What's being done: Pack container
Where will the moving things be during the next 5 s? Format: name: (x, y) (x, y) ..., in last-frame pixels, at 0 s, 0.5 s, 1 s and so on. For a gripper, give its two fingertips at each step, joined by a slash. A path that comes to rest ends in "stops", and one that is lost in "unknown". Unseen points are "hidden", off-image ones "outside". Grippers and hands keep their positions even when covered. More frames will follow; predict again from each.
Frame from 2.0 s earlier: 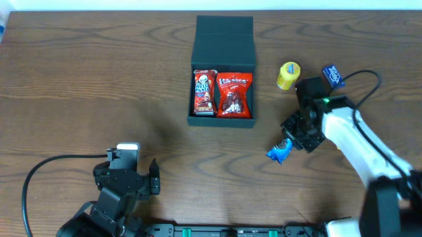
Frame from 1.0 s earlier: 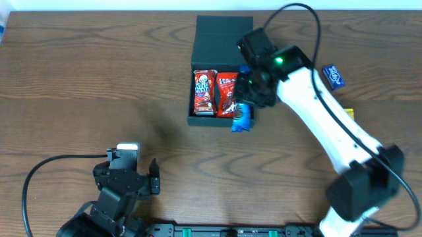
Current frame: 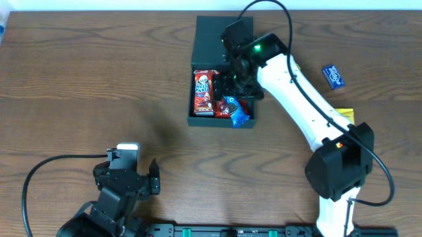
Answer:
blue Oreo packet: (231, 101) (231, 101) (231, 101) (231, 101) (232, 101) (228, 96) (225, 91) (222, 88) (222, 94) stops
right gripper: (216, 92)/(251, 95) (215, 96)/(251, 90) (216, 102)/(249, 92) (223, 104)/(241, 97) (225, 105)/(240, 98) (221, 100)/(236, 95) (216, 94)/(233, 92) (213, 91)/(230, 92) (213, 98)/(230, 98) (211, 98)/(229, 99) (209, 99)/(231, 99)

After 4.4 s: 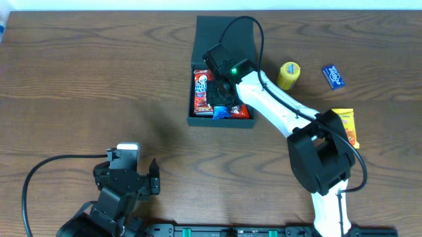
right gripper: (212, 98)/(229, 99) (209, 99)/(231, 99) (207, 100)/(233, 100) (210, 94)/(239, 95) (237, 110)/(268, 111) (255, 130)/(286, 132) (265, 120)/(308, 122) (273, 103)/(314, 104) (272, 93)/(312, 94) (272, 82)/(311, 84) (269, 78)/(308, 79)

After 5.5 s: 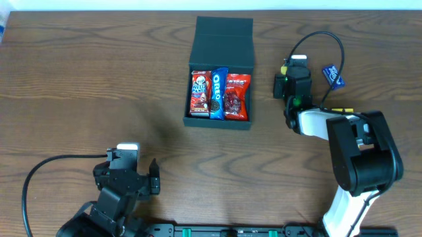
yellow Mentos bottle: (289, 76) (289, 76) (292, 78) (294, 83) (274, 99) (246, 110) (240, 107) (241, 106) (239, 107) (236, 106) (234, 106)
right gripper: (279, 77)/(299, 78) (279, 77)/(299, 78) (281, 80)/(301, 82) (283, 88)/(305, 90) (263, 103)/(286, 105) (235, 109)/(258, 111) (230, 104)/(251, 106) (231, 103)/(253, 106) (229, 103)/(251, 107) (226, 103)/(248, 106) (224, 102)/(250, 105)

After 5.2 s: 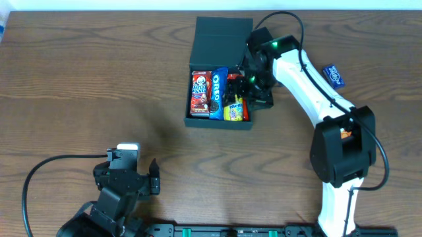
right gripper: (224, 101)/(253, 104) (247, 90)/(288, 92) (299, 129)/(342, 130) (327, 126)/(364, 130) (328, 121)/(365, 124) (327, 123)/(363, 125) (326, 124)/(361, 126) (327, 124)/(357, 126) (330, 124)/(352, 126) (332, 124)/(346, 125) (332, 124)/(344, 124)

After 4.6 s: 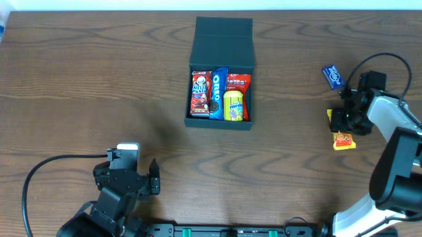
yellow and orange snack packet: (342, 129) (340, 129) (341, 122) (318, 106) (256, 83) (219, 80) (204, 85) (200, 92) (206, 99) (213, 97) (216, 98)
right gripper: (333, 124)/(345, 125) (332, 123)/(343, 124) (332, 118)/(345, 120) (310, 105)/(323, 107) (253, 84)/(266, 86) (214, 78)/(226, 81) (198, 84)/(210, 87) (193, 91)/(205, 94) (197, 97)/(209, 101) (205, 95)/(217, 99) (208, 95)/(220, 98)

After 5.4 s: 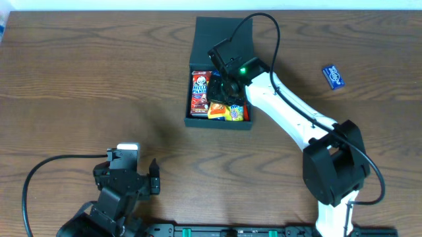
yellow and orange snack packet: (218, 99) (218, 99) (215, 99) (211, 99) (207, 99) stops
right gripper: (210, 95)/(222, 98) (211, 96)/(223, 99) (207, 95)/(229, 99) (235, 89)/(264, 93) (271, 82)/(305, 84) (301, 84)/(335, 83) (322, 88)/(353, 84) (322, 80)/(349, 72) (323, 80)/(349, 73) (320, 81)/(347, 74) (318, 82)/(348, 74)

